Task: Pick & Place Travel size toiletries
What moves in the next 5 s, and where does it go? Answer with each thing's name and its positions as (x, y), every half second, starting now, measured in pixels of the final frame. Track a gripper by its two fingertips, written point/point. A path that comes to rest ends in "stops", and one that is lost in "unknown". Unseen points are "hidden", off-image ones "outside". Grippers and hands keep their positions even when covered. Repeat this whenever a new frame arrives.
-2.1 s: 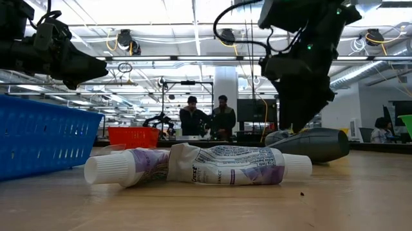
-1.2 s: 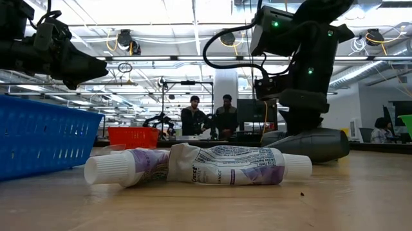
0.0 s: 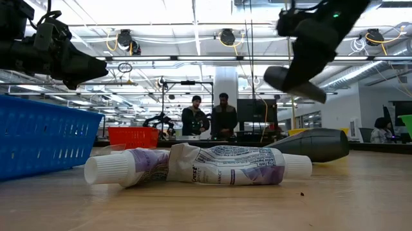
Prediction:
dark grey bottle: (294, 84) (318, 78) (350, 59) hidden hidden hidden hidden hidden (409, 117) (404, 117) (406, 117)
green plastic basket: (409, 130) (409, 130) (409, 130) (409, 130) (409, 130) (409, 130) (409, 130) (407, 134) (399, 139) (391, 140) (390, 140)
robot's right gripper: (283, 84)/(286, 87) (305, 70)/(304, 80) (331, 53)/(322, 71) outside/(357, 26) outside outside outside outside outside outside outside

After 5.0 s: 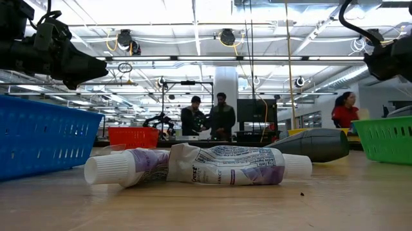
robot's right gripper: outside outside outside (399, 74)/(404, 91) (328, 72)/(330, 76) (300, 74)/(301, 78) (293, 77)/(293, 82) (303, 44)/(295, 54) (292, 43)/(285, 50) (280, 41)/(274, 54) (278, 75)/(284, 88)

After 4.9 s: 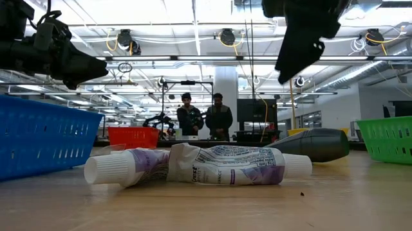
dark grey bottle: (310, 146) (310, 146) (310, 146) (308, 146) (308, 146) (308, 146) (300, 126) (305, 88) (314, 47) (341, 51) (371, 66)
robot's right gripper: (275, 64)/(279, 78) (298, 123)/(306, 129) (296, 141)/(301, 143) (293, 155)/(297, 154) (296, 156)/(299, 155) (297, 156)/(300, 156) (290, 133)/(293, 137) (276, 73)/(280, 84) (293, 38)/(297, 50) (316, 21)/(317, 41) (351, 29)/(354, 55)

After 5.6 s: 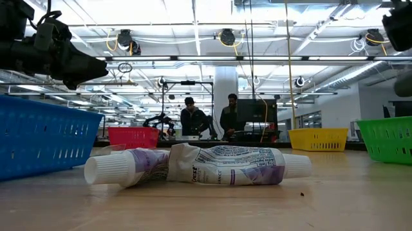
robot's right gripper: outside outside outside outside outside outside outside (396, 24)/(403, 65) (333, 18)/(322, 42) (340, 23)/(326, 43) (346, 27)/(330, 42)

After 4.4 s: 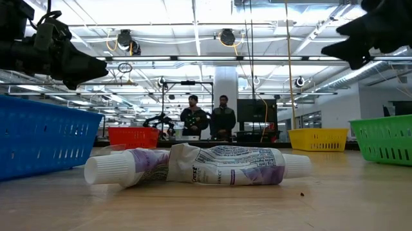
robot's left gripper: (110, 71)/(108, 65) (110, 71)/(108, 65) (110, 71)/(108, 65) (110, 71)/(108, 65) (110, 71)/(108, 65) (110, 71)/(109, 62) (110, 75)/(110, 67) (142, 30)/(138, 8) (197, 33)/(190, 10) (173, 116)/(167, 112) (157, 155)/(149, 161)
robot's right gripper: (336, 27)/(323, 47) (341, 30)/(328, 45) (341, 23)/(328, 34) (328, 40)/(319, 46) (322, 58)/(317, 61) (319, 59)/(315, 62) stops

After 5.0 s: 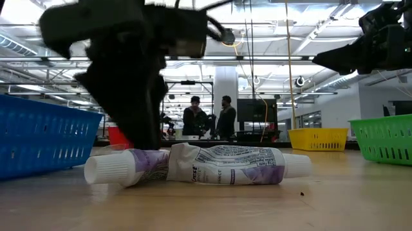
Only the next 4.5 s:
white toothpaste tube: hidden hidden hidden (153, 127) (129, 60) (61, 39) (14, 74) (13, 86) hidden hidden
robot's left gripper: (157, 155)/(149, 161) (161, 177)/(150, 188) (166, 177)/(164, 181) (159, 134)/(158, 135) (138, 70)/(138, 70) (61, 33)/(61, 32) outside outside/(2, 107) outside/(11, 103) (52, 70)/(51, 50)

